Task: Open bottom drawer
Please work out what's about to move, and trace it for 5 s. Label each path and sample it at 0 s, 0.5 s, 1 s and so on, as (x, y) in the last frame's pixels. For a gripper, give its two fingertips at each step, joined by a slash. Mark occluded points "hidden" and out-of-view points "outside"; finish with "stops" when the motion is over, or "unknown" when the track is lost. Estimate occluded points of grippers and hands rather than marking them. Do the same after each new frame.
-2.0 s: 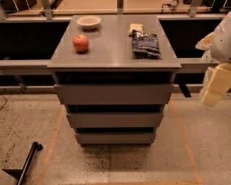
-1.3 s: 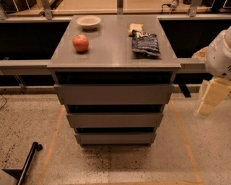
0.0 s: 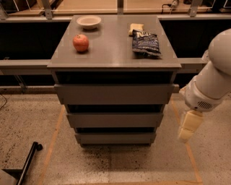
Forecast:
robot gripper with yellow fingers: (182, 141)/(180, 92) (167, 149)/(167, 107) (163, 152)/(162, 113) (158, 152)/(158, 115) (147, 149)/(148, 113) (140, 147)/(141, 113) (140, 149)/(141, 116) (137, 151)/(138, 119) (135, 153)/(137, 123) (133, 155)/(136, 126) (134, 155)/(136, 128)

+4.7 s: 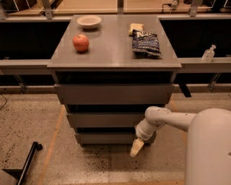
gray bottom drawer: (115, 136) (115, 136) (115, 136) (115, 136) (115, 136) (115, 136) (115, 136) (115, 136) (115, 137) (115, 139) (115, 145)
robot gripper with yellow fingers: (133, 155)/(135, 127) (134, 155)/(137, 128) (135, 155)/(139, 129) (136, 156)/(140, 130) (134, 157)/(140, 132) (133, 155)/(140, 131) (133, 153)/(140, 130) (133, 151)/(140, 131) (133, 151)/(140, 133) (133, 150)/(139, 136) (134, 156)/(140, 144)

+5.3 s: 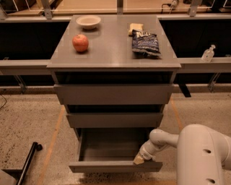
robot gripper with yellow fingers: (135, 163)/(141, 151) (132, 165)/(138, 154) (128, 166)/(133, 153) (124, 168)/(127, 149) (124, 171)/(127, 142) (126, 176)/(130, 149) (127, 182)/(134, 156) (128, 178)/(134, 158) (129, 177)/(135, 161) (128, 174)/(134, 158) (126, 170)/(131, 154)

